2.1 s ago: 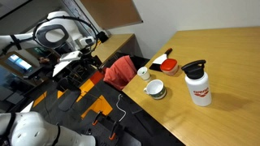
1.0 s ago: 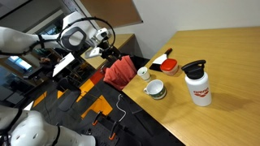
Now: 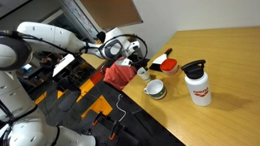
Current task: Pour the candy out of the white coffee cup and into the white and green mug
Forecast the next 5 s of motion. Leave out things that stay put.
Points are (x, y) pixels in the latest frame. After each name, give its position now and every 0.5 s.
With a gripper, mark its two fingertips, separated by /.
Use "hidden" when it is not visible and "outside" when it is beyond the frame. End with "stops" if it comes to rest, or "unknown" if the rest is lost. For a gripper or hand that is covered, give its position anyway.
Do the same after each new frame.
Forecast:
white paper coffee cup: (144, 73) (144, 73) (144, 73) (144, 74) (144, 72) (142, 68) (148, 71) (154, 74) (155, 78) (154, 82) (154, 86)
gripper: (147, 70)/(139, 69) (150, 74)/(142, 73) (151, 73)/(144, 71) (150, 73)/(147, 72) (148, 71)/(148, 71) (142, 65)/(142, 65) (144, 63)/(144, 63) (151, 70)/(151, 70) (152, 79)/(152, 79) (152, 80)/(152, 80) (148, 85)/(148, 85)

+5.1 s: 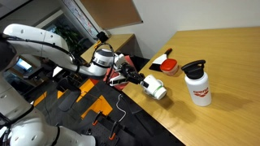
white paper coffee cup: (154, 87) (156, 88) (158, 89) (157, 88) (155, 87) (156, 86) (157, 83) (158, 81) (151, 77) (141, 72) (133, 68)
gripper: (148, 86)/(148, 86) (151, 88)/(151, 88) (152, 87)/(153, 88) (150, 85)/(150, 85) (149, 85)/(149, 85) (149, 83)/(149, 83) (150, 80)/(150, 81) (152, 79)/(152, 79) (147, 74)/(147, 74) (137, 70)/(137, 70) (131, 67)/(131, 67)

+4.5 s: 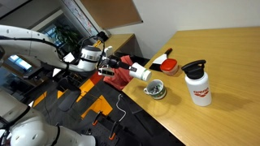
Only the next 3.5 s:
white paper coffee cup: (140, 72) (133, 68) (132, 71) (133, 71) (139, 70) (142, 69) (144, 70) (146, 71)
gripper: (136, 70)/(136, 70) (130, 66)/(130, 66) (131, 68)/(131, 67) (135, 72)/(135, 72) (140, 66)/(140, 66) (144, 68)/(144, 68) (146, 69)/(145, 69) (146, 66)/(140, 66)

